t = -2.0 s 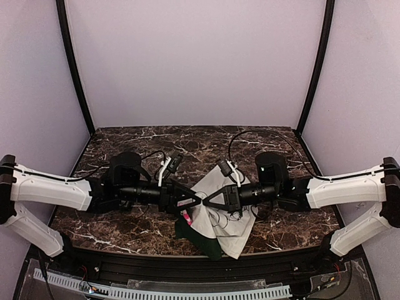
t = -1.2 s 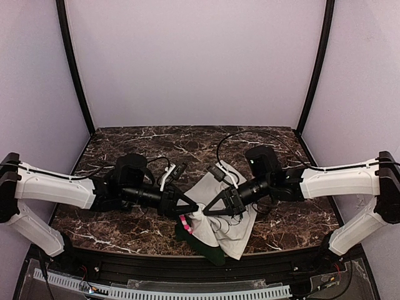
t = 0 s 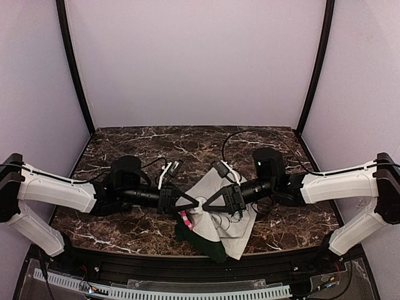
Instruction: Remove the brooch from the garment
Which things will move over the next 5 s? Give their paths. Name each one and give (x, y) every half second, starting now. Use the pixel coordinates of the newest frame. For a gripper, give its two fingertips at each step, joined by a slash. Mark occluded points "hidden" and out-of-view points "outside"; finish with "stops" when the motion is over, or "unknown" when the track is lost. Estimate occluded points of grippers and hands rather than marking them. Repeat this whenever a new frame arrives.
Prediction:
small round white-backed brooch: (201, 202) (199, 203) (195, 205) (193, 206) (191, 206) (192, 206) (190, 204) (189, 200) (187, 197) (185, 196) (181, 195)
pink flower brooch: (186, 220) (185, 221) (183, 225) (182, 228) (182, 229) (182, 229) (181, 227) (179, 224) (177, 221) (174, 219) (173, 216)
left gripper: (199, 202)/(199, 205) (197, 203)/(197, 206) (194, 205)/(194, 208) (191, 207)/(191, 209) (190, 207)/(190, 209) (191, 207)/(191, 209) (189, 204)/(189, 206) (187, 200)/(187, 202) (185, 196)/(185, 199) (183, 195)/(183, 198) (180, 195)/(179, 197)
right gripper: (202, 206)/(202, 209) (200, 207)/(200, 209) (197, 209)/(197, 212) (194, 210)/(194, 213) stops

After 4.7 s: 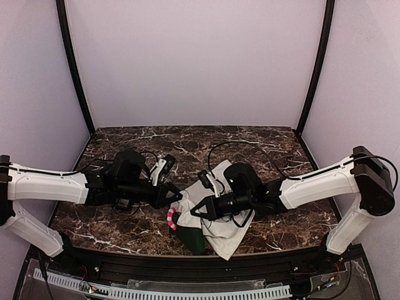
small round white-backed brooch: (184, 196) (178, 195) (166, 187) (168, 166) (170, 156) (170, 159) stops
left gripper: (182, 195)/(182, 197) (177, 194)/(177, 197) (166, 185)/(165, 188) (167, 165)/(166, 167) (168, 154)/(168, 157) (168, 157)/(168, 160) stops
right gripper: (191, 211)/(191, 214) (192, 207)/(192, 209) (196, 206)/(196, 209) (189, 183)/(189, 186) (180, 169)/(180, 172) (175, 167)/(175, 170) (172, 164)/(172, 167) (171, 163)/(171, 166) stops

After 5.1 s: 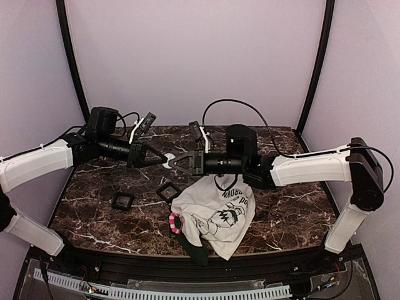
small round white-backed brooch: (169, 161) (169, 161) (170, 163) (170, 164) (171, 165) (174, 162) (173, 158) (165, 161) (135, 176) (124, 189) hidden
left gripper: (168, 159)/(168, 162) (168, 160)/(168, 163) (168, 161)/(168, 163) (168, 162)/(168, 165) (170, 163)/(170, 166) (173, 160)/(173, 163) (171, 157)/(171, 159) (164, 160)/(164, 162) (135, 175)/(134, 177) (125, 191)/(119, 194) (126, 197)/(111, 199)
right gripper: (168, 163)/(168, 165) (169, 163)/(169, 165) (170, 164)/(170, 166) (170, 165)/(170, 168) (172, 167)/(172, 169) (174, 163)/(174, 166) (181, 155)/(183, 159) (201, 142)/(205, 145) (232, 145)/(235, 149) (240, 149)/(242, 154) (243, 150)/(245, 155)

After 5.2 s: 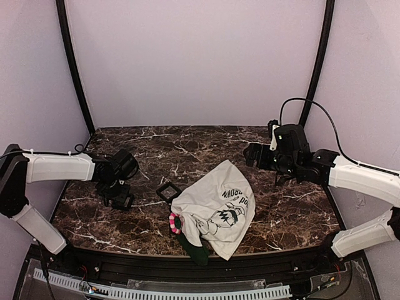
pink flower brooch: (176, 223) (176, 223) (176, 223) (176, 223) (176, 223) (176, 223) (176, 224) (176, 222) (176, 217) (175, 209) (174, 193)
left gripper: (126, 200)/(107, 202) (127, 201)/(108, 202) (127, 201)/(108, 202) (126, 198)/(110, 198) (151, 187)/(146, 190) (163, 198)/(160, 202) (171, 209)/(168, 213) (176, 216)/(174, 219) (176, 212)/(175, 215) (175, 204)/(174, 207) (172, 188)/(171, 191)
right gripper: (244, 151)/(246, 155) (243, 152)/(245, 156) (243, 153)/(245, 158) (240, 154)/(242, 159) (212, 190)/(213, 193) (200, 206)/(201, 208) (194, 212)/(195, 214) (190, 215)/(192, 218) (192, 215)/(193, 217) (192, 215)/(193, 217) (188, 211)/(189, 214)

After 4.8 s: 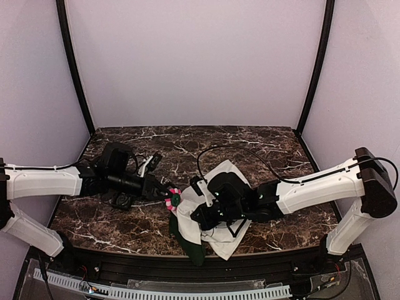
pink flower brooch: (173, 199) (176, 181) (175, 182) (173, 183) (173, 183) (173, 183) (174, 182) (179, 177) (182, 173) (179, 175) (178, 176)
left gripper: (172, 194)/(171, 197) (174, 176)/(173, 178) (172, 176)/(171, 179) (171, 177)/(170, 180) (170, 178)/(169, 180) (170, 178)/(169, 180) (171, 178)/(170, 181) (176, 180)/(175, 182) stops
right gripper: (190, 215)/(191, 217) (183, 204)/(184, 206) (181, 197)/(182, 200) (178, 190)/(179, 194) (175, 186)/(175, 191) (174, 187)/(175, 191) (176, 185)/(177, 189) (180, 182)/(180, 185) (182, 179)/(182, 182) (178, 181)/(179, 184) (176, 183)/(176, 185)

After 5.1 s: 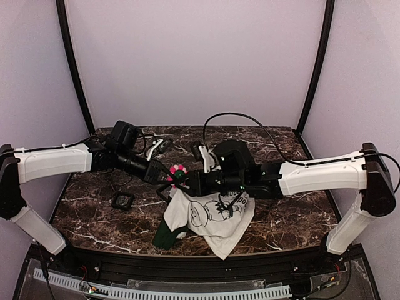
pink flower brooch: (178, 176) (177, 177) (174, 181) (176, 187) (177, 192) (177, 195) (175, 192) (175, 189) stops
left gripper: (177, 180)/(176, 182) (177, 181)/(175, 183) (174, 184)/(173, 186) (175, 190)/(174, 193) (176, 195)/(175, 197) (174, 197)/(173, 200) (173, 195)/(172, 198) (174, 193)/(173, 195) stops
right gripper: (175, 183)/(176, 186) (179, 193)/(180, 196) (189, 194)/(190, 196) (193, 186)/(194, 188) (191, 187)/(192, 190) (188, 187)/(189, 190) (191, 184)/(192, 187) (189, 187)/(190, 190) (186, 193)/(186, 195) (186, 192)/(187, 194) (188, 189)/(189, 191)

